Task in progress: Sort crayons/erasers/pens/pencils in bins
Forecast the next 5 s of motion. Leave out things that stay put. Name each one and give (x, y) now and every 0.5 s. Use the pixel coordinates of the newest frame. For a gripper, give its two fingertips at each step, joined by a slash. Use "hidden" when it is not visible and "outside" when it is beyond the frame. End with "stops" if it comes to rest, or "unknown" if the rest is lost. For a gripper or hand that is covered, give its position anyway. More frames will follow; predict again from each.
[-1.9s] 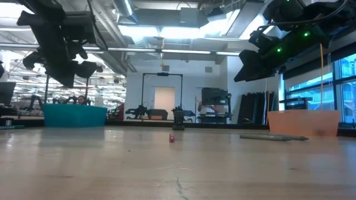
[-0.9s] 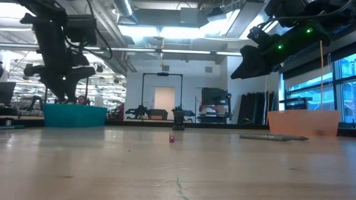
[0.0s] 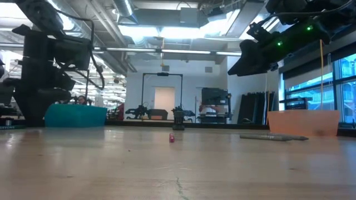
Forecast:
robot's left gripper: (31, 122)/(37, 125) (33, 123)/(38, 127) (23, 123)/(26, 127) (25, 122)/(29, 125) (23, 121)/(28, 123) (20, 114)/(22, 117) (24, 121)/(26, 124) (16, 122)/(18, 125) (14, 123)/(16, 126) (10, 124)/(12, 126) (26, 117)/(27, 119)
robot's right gripper: (228, 74)/(237, 75) (227, 73)/(235, 75) (227, 72)/(235, 74) (226, 72)/(234, 74) (225, 70)/(233, 72) (224, 67)/(231, 69) stops

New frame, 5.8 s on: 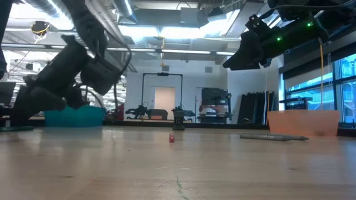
dark green marker: (16, 129) (16, 129) (9, 123) hidden hidden hidden hidden hidden hidden hidden (3, 169)
robot's left gripper: (12, 120)/(12, 125) (1, 126)/(3, 128) (2, 128)/(2, 128) (10, 85)/(10, 85) outside outside (34, 45)/(23, 28) outside outside outside outside

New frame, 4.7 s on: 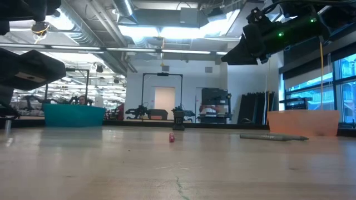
red pen: (172, 138) (172, 138) (172, 138) (172, 138) (172, 138) (172, 138) (172, 138) (172, 138) (185, 138) (205, 138) (204, 138)
robot's left gripper: outside outside outside outside outside (62, 65)/(65, 64) (164, 109)/(172, 106) (165, 128)/(173, 125) (168, 137)/(177, 135) (206, 112)/(212, 109) (240, 111)/(240, 111)

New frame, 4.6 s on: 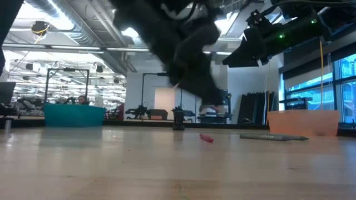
red pen: (206, 138) (203, 138) (200, 138) stops
gray marker pen: (265, 137) (265, 137) (265, 137) (238, 125) (212, 113) (144, 88) hidden hidden hidden hidden hidden
robot's left gripper: (216, 105)/(220, 104) (242, 119)/(243, 120) (258, 134)/(258, 136) (255, 140)/(256, 140) (235, 128)/(236, 129) (109, 73)/(110, 73) outside outside outside (90, 54)/(91, 55) (97, 14)/(98, 12)
robot's right gripper: (222, 63)/(228, 66) (223, 64)/(228, 66) (223, 65)/(229, 66) (223, 65)/(229, 66) (225, 68)/(231, 68) (226, 69)/(232, 69) (224, 67)/(230, 68) (225, 68)/(231, 69) (246, 99)/(249, 102) (279, 124)/(284, 125) (277, 141)/(281, 139)

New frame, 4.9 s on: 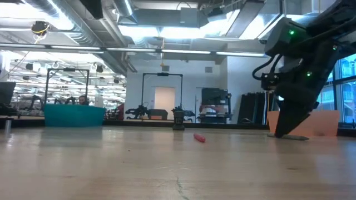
gray marker pen: (288, 137) (283, 137) (281, 137) (283, 138) (284, 139) (269, 137) (235, 107) (201, 78) (186, 66) (182, 68) (179, 69)
robot's left gripper: (99, 20)/(100, 19) outside (111, 73)/(112, 70) (162, 84)/(165, 82) (176, 96)/(179, 94) (174, 93)/(178, 91) (180, 82)/(183, 81) (181, 77)/(186, 76) (189, 65)/(193, 62) (195, 55)/(199, 51) (197, 55)/(198, 54)
robot's right gripper: (277, 140)/(282, 139) (276, 136)/(277, 135) (231, 95)/(231, 95) (299, 131)/(292, 131) (297, 146)/(293, 145) (284, 142)/(282, 141) (203, 96)/(202, 97) (191, 82)/(190, 83) (188, 79)/(187, 80) (189, 79)/(188, 80) (192, 80)/(190, 82)

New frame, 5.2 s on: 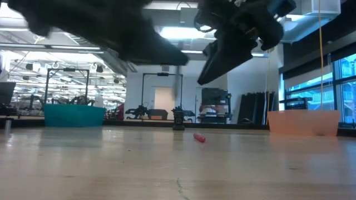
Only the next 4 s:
red pen: (199, 138) (199, 138) (199, 138) (199, 138) (199, 138) (199, 137) (199, 137) (196, 137) (154, 132)
robot's left gripper: (188, 59)/(189, 58) outside outside outside outside outside outside outside (6, 41)/(7, 38)
robot's right gripper: (202, 83)/(198, 85) (198, 76)/(196, 77) (210, 97)/(209, 96) (211, 97)/(208, 97) (218, 90)/(203, 89) (205, 132)/(188, 127) (206, 139)/(197, 137) (204, 143)/(198, 142) (159, 135)/(157, 134)

